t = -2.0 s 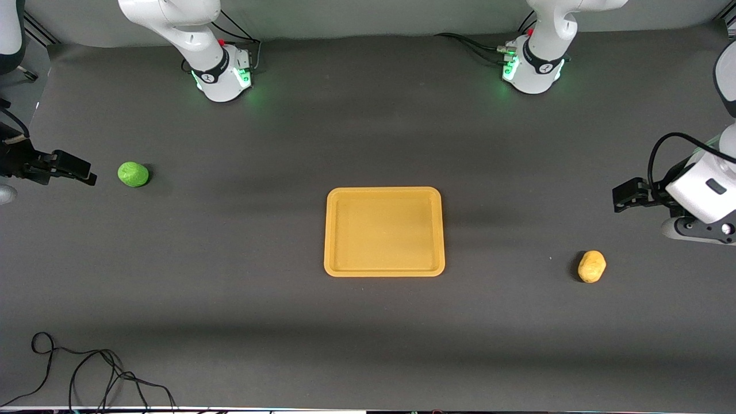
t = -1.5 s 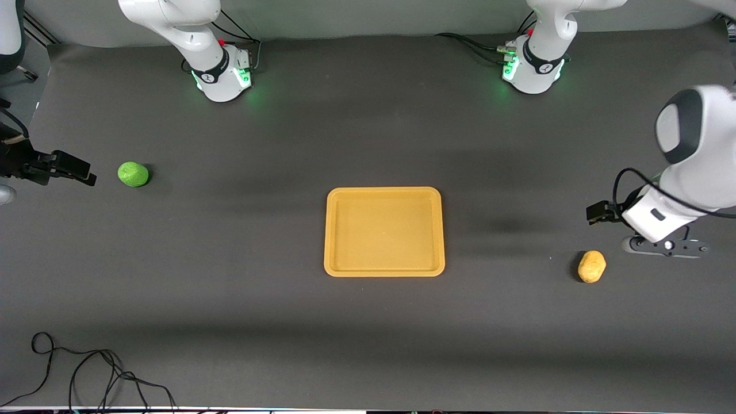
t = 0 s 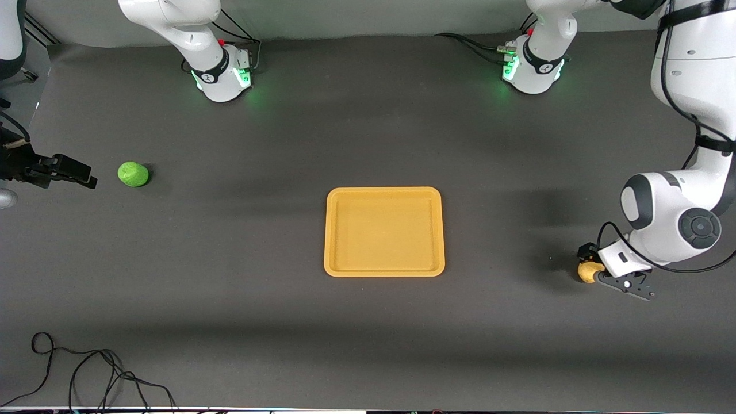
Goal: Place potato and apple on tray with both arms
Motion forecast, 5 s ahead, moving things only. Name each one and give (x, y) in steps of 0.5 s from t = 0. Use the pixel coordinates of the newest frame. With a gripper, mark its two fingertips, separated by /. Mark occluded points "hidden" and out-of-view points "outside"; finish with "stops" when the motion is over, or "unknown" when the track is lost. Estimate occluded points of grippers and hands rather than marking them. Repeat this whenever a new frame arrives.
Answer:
yellow potato: (591, 267) (591, 267) (568, 261) hidden hidden hidden hidden (420, 239) stops
robot's left gripper: (583, 261)/(612, 271) (582, 263)/(602, 271) (561, 260)/(581, 265) (431, 233)/(451, 234) (419, 233)/(438, 233) (412, 236)/(442, 236) (462, 252)/(499, 245) (516, 247)/(558, 243) (532, 242)/(576, 238) (552, 222)/(597, 216) (558, 223)/(604, 217)
robot's right gripper: (50, 183)/(93, 184) (51, 184)/(93, 185) (51, 185)/(94, 186) (51, 187)/(93, 188) (52, 188)/(94, 189) (53, 189)/(95, 189) (56, 191)/(97, 191) (8, 176)/(49, 171) (43, 142)/(76, 137) (83, 166)/(113, 165) (105, 172)/(133, 172)

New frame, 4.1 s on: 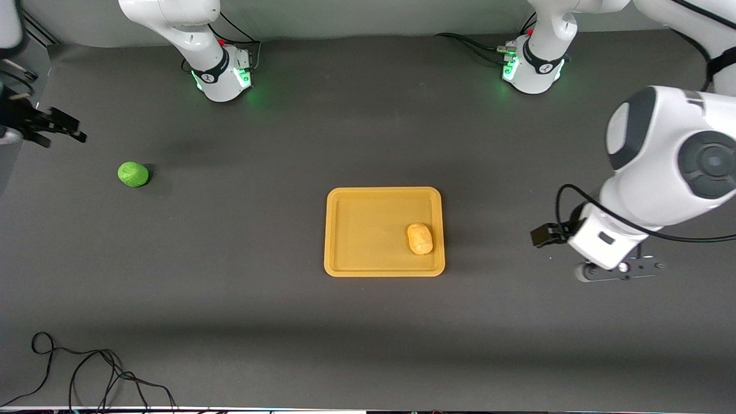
green apple: (133, 174) (133, 174) (133, 174) (132, 175) (117, 190) (103, 204) (162, 216) (254, 227) (347, 239) (376, 244) (375, 246)
robot's left gripper: (540, 243)/(583, 239) (555, 220)/(600, 215) (560, 222)/(606, 216) (568, 234)/(615, 235) (610, 219)/(658, 222) (605, 212)/(652, 214) (612, 204)/(659, 205) (624, 202)/(668, 201) (634, 207)/(678, 205) (637, 216)/(679, 213) (630, 208)/(674, 207)
robot's right gripper: (52, 145)/(85, 141) (88, 170)/(118, 169) (107, 171)/(135, 172) (114, 172)/(139, 173) (114, 178)/(135, 177) (62, 199)/(89, 195) (193, 222)/(220, 221) (332, 217)/(358, 223) (367, 233)/(389, 240) (363, 240)/(384, 247) (360, 238)/(389, 248)

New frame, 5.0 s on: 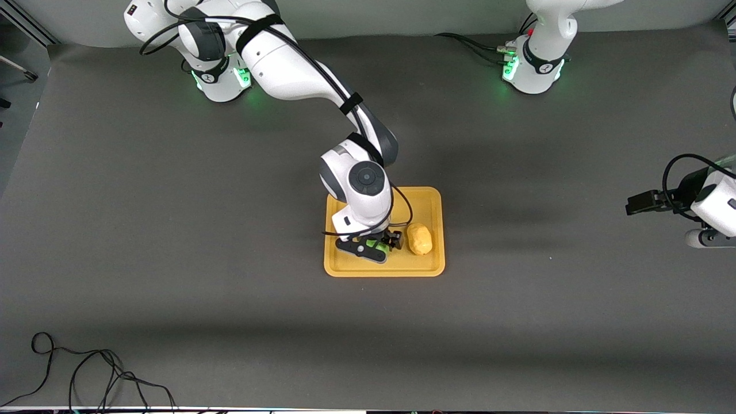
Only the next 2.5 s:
robot's left gripper: (630, 210)/(672, 209) (642, 196)/(690, 195) (637, 203)/(686, 204) (635, 205)/(684, 205) (635, 206)/(682, 206) (641, 215)/(689, 217)
robot's right gripper: (360, 239)/(389, 248) (337, 216)/(371, 228) (222, 196)/(265, 202) (95, 179)/(137, 182) (50, 174)/(93, 175) (55, 175)/(98, 175)

